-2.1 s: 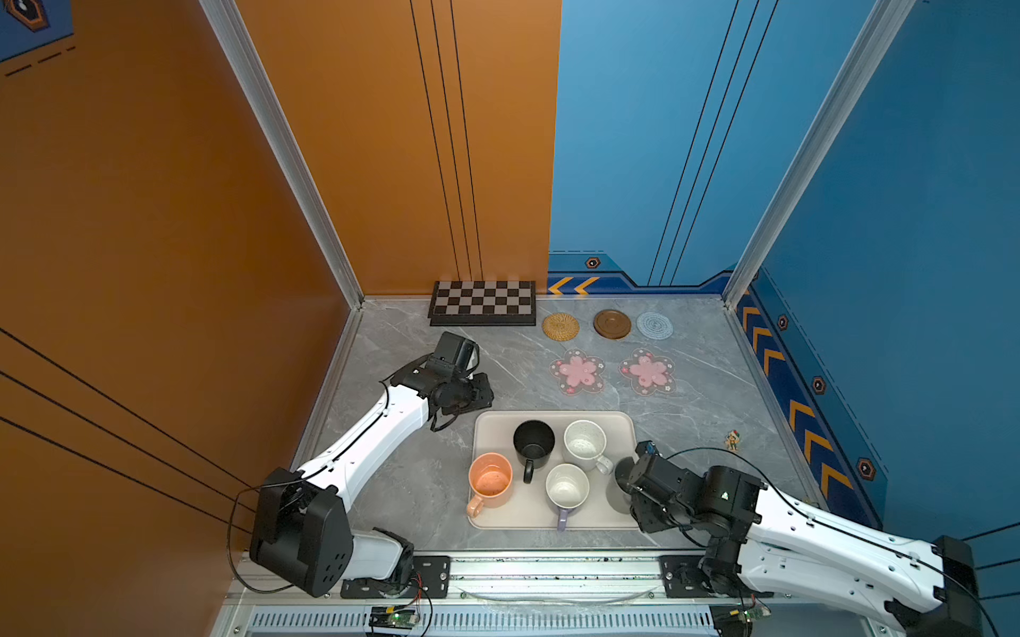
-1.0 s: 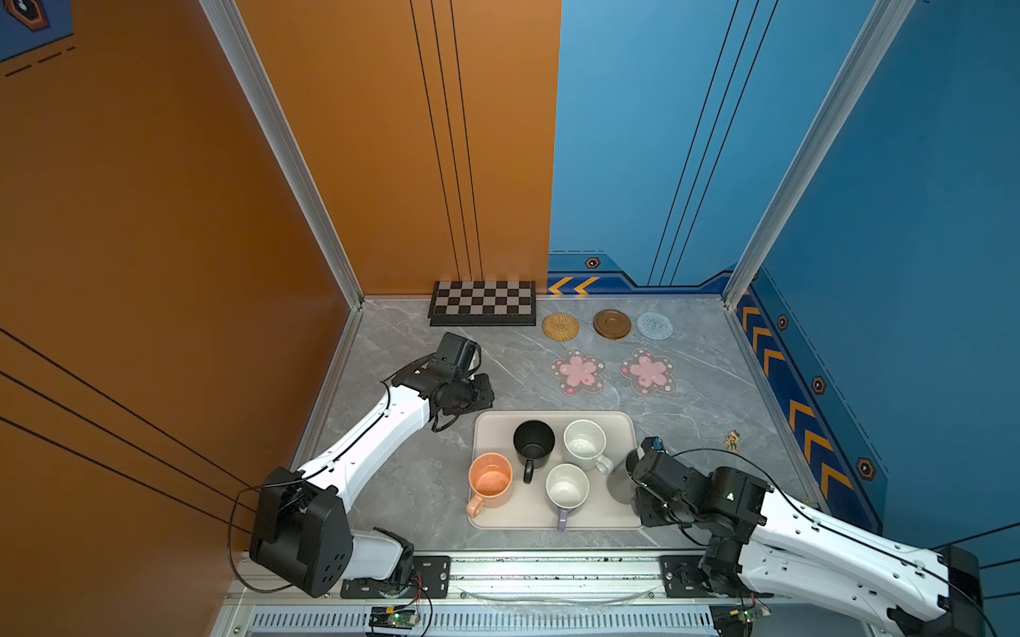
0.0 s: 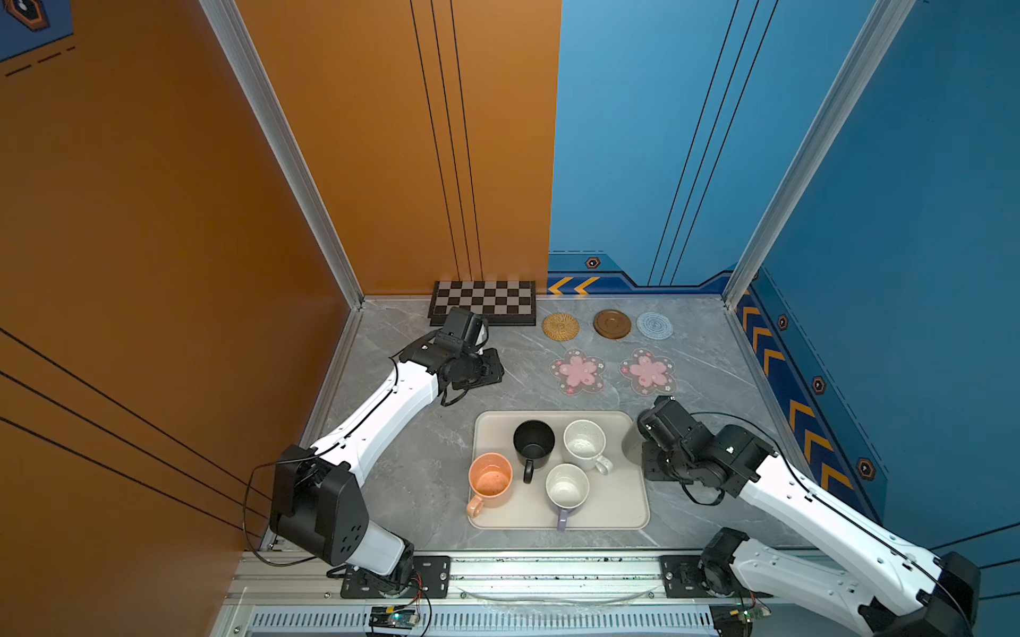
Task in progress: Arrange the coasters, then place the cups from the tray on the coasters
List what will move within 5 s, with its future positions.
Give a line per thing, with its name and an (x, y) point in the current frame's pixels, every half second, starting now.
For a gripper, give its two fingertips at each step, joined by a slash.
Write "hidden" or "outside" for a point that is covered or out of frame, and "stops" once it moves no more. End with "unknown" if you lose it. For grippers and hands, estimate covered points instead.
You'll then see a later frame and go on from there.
grey mug: (642, 436) (648, 400) (655, 377) (655, 359) (655, 341) (661, 330) (666, 326) (663, 316) stops
robot's left gripper: (488, 376)/(504, 372) (489, 368)/(505, 364) (487, 358)/(504, 354) (484, 354)/(500, 349) (479, 352)/(495, 346) (485, 347)/(500, 341) (489, 345)/(504, 339) (491, 350)/(505, 345) stops
robot's right gripper: (649, 461)/(655, 461) (656, 420)/(661, 419) (662, 397)/(667, 396) (661, 377)/(666, 377) (660, 353)/(665, 352) (665, 344)/(669, 344) (669, 338)/(673, 338) (665, 325)/(670, 325) stops

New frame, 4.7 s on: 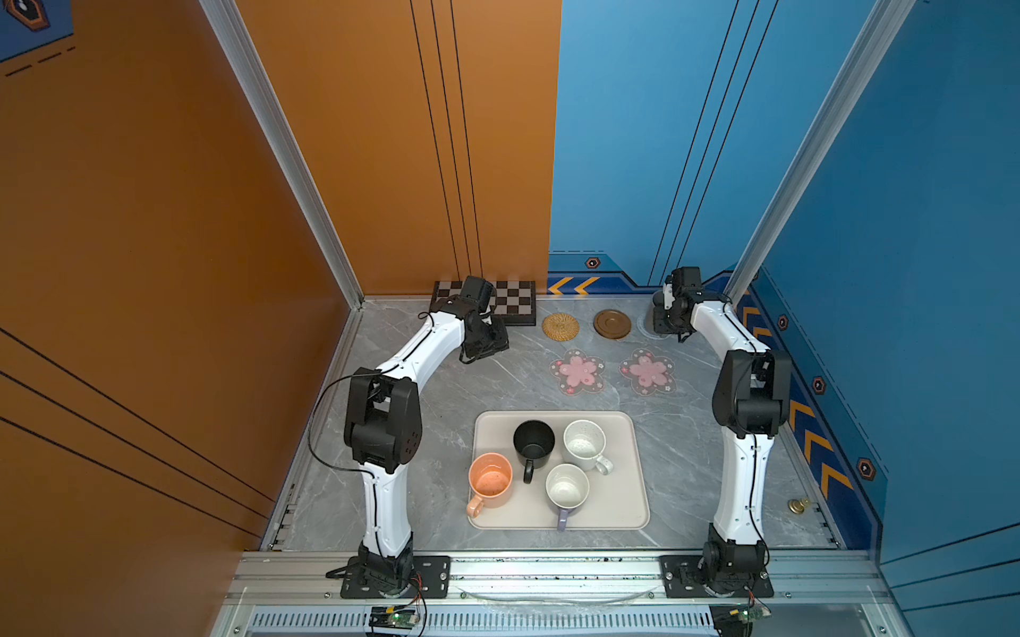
robot's left gripper: (495, 351)/(509, 346) (496, 349)/(510, 344) (497, 351)/(510, 345) (498, 353)/(512, 348) (499, 352)/(512, 347) (499, 353)/(513, 347) (502, 356)/(515, 351) (497, 367)/(512, 363) (489, 390)/(506, 388) (482, 424)/(499, 425) (490, 446)/(508, 449)
robot's right gripper: (663, 325)/(667, 325) (663, 325)/(667, 325) (663, 326)/(667, 326) (663, 323)/(667, 323) (660, 321)/(667, 322) (657, 318)/(671, 319) (661, 324)/(676, 324) (657, 320)/(674, 319) (655, 346)/(674, 345) (658, 362)/(682, 361) (656, 386)/(682, 386)

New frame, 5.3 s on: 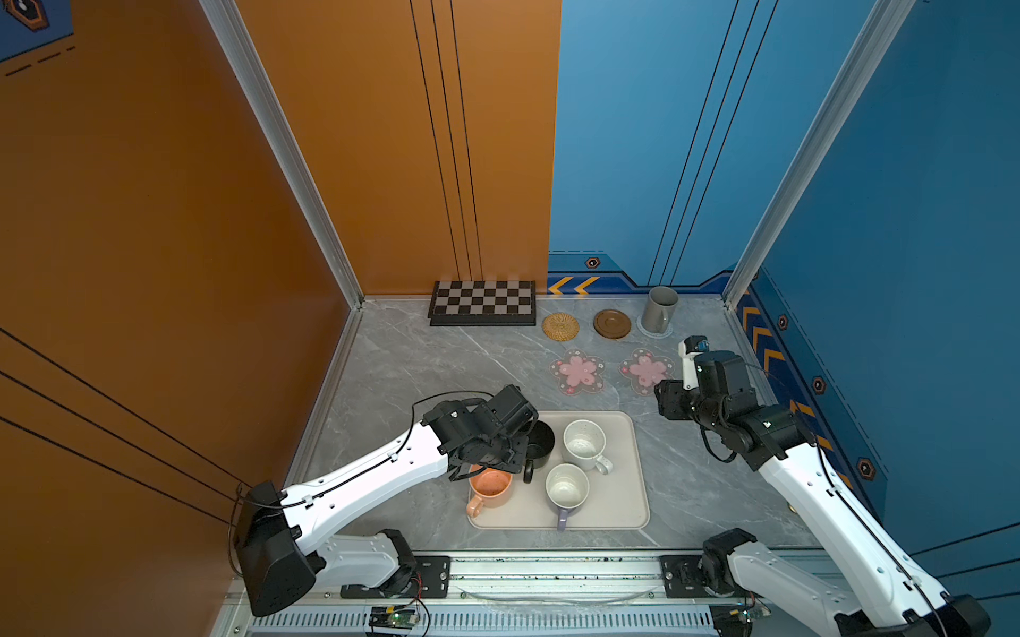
black mug: (534, 446) hidden hidden hidden hidden hidden hidden hidden hidden hidden (555, 326)
robot's left gripper: (503, 454)/(521, 458) (517, 462)/(535, 467) (524, 466)/(542, 469) (523, 469)/(539, 472) (525, 469)/(534, 471) (526, 468)/(532, 469) (533, 447)/(539, 448) (540, 422)/(546, 423) (542, 399)/(548, 400) (550, 378)/(555, 379) (548, 360)/(553, 360)
robot's right gripper: (655, 389)/(681, 390) (655, 390)/(681, 391) (653, 394)/(680, 394) (653, 397)/(679, 397) (653, 397)/(679, 397) (653, 397)/(679, 397) (650, 396)/(676, 395) (646, 392)/(672, 391) (647, 383)/(673, 382) (645, 374)/(670, 372) (635, 356)/(659, 354)

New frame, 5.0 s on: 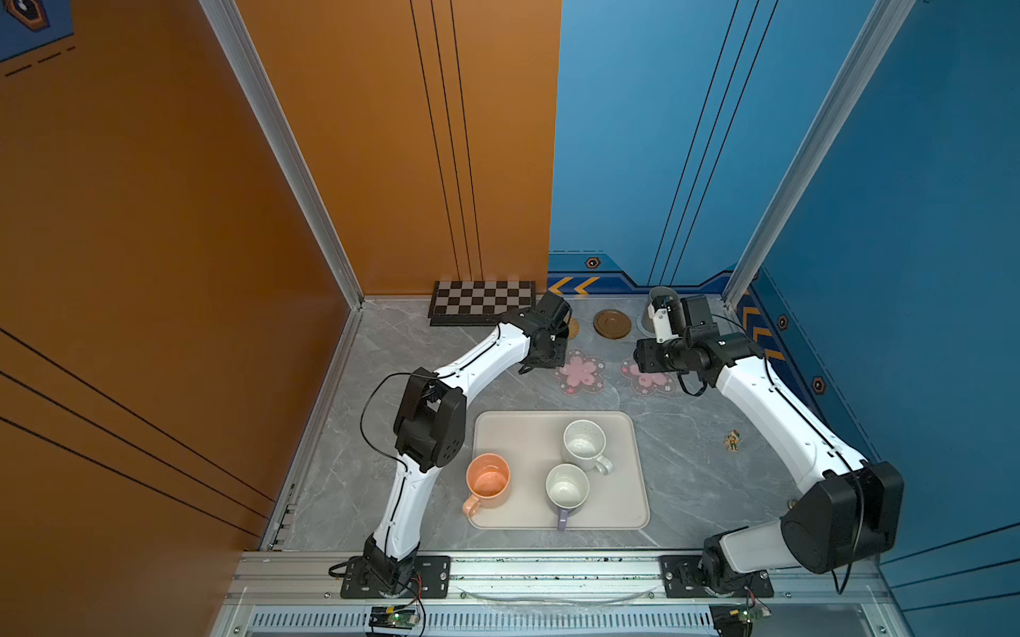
black mug: (555, 326) (559, 322) (558, 316) (552, 312) (554, 313) (555, 312) (560, 308) (558, 307) (563, 308) (575, 309) (572, 306)
robot's left gripper: (548, 360)/(553, 360) (558, 346)/(563, 347) (552, 334)/(557, 335) (549, 332)/(553, 332) (550, 330)/(555, 331) (551, 331)/(556, 331) (551, 326)/(559, 326) (553, 325)/(558, 325) (555, 326)/(560, 326) (571, 329)/(575, 331) (563, 318)/(567, 319)
robot's right gripper: (635, 356)/(659, 354) (628, 353)/(650, 351) (623, 357)/(644, 356) (620, 360)/(640, 359) (618, 361)/(638, 360) stops

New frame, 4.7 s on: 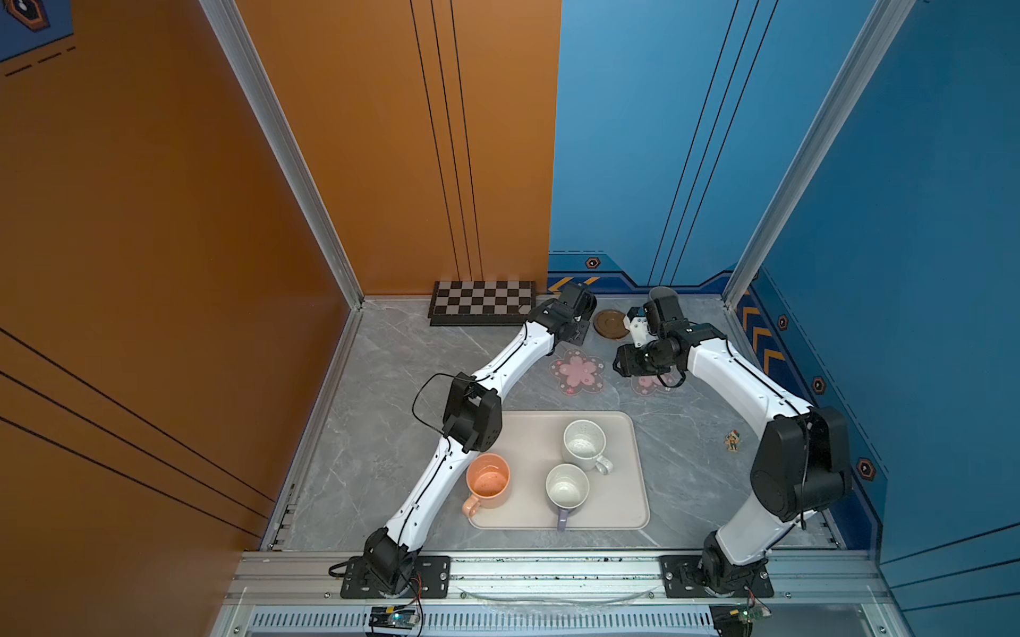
robot's left gripper: (569, 325)/(573, 327) (561, 315)/(566, 316) (566, 318)/(571, 319) (565, 326)/(570, 327) (565, 327)/(570, 328) (560, 328)/(565, 328) (554, 328)/(559, 328) (563, 328)/(568, 328) (554, 336)/(568, 337) (555, 330)/(570, 331) (543, 310)/(550, 310)

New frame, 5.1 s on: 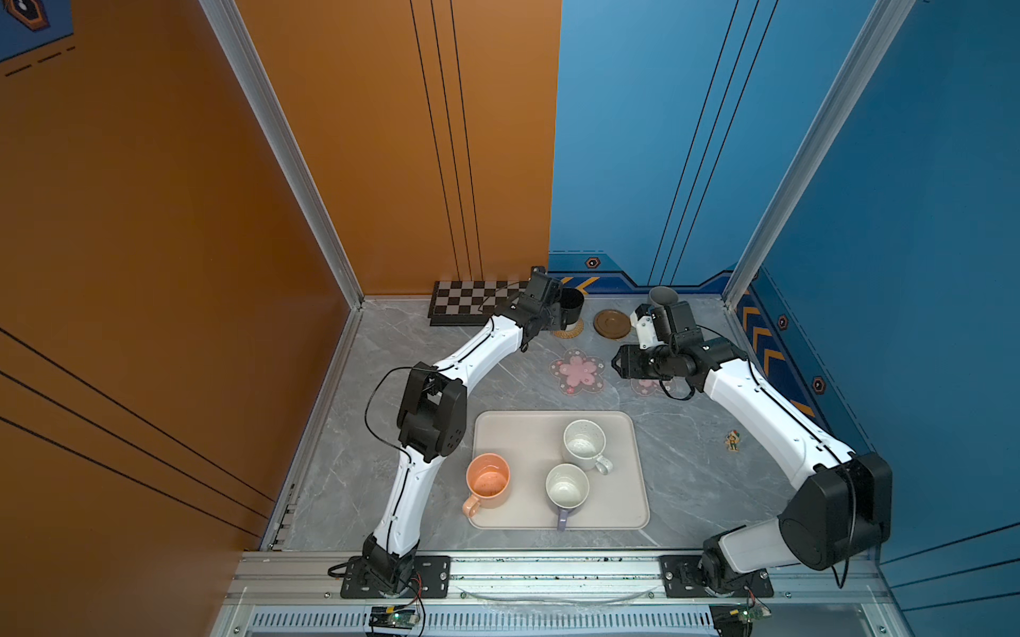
robot's left gripper: (545, 314)/(549, 314) (548, 325)/(552, 325) (553, 322)/(556, 322) (559, 324)/(563, 323) (546, 339)/(553, 339) (505, 315)/(518, 315) (487, 361)/(503, 362) (470, 376)/(488, 376) (472, 387)/(489, 388) stops
robot's right gripper: (613, 364)/(633, 365) (624, 361)/(645, 362) (625, 363)/(646, 364) (626, 365)/(646, 366) (627, 367)/(648, 369) (618, 378)/(640, 377) (601, 442)/(624, 436) (586, 488)/(609, 478) (620, 471)/(645, 469) (606, 483)/(628, 476) (598, 470)/(619, 463)

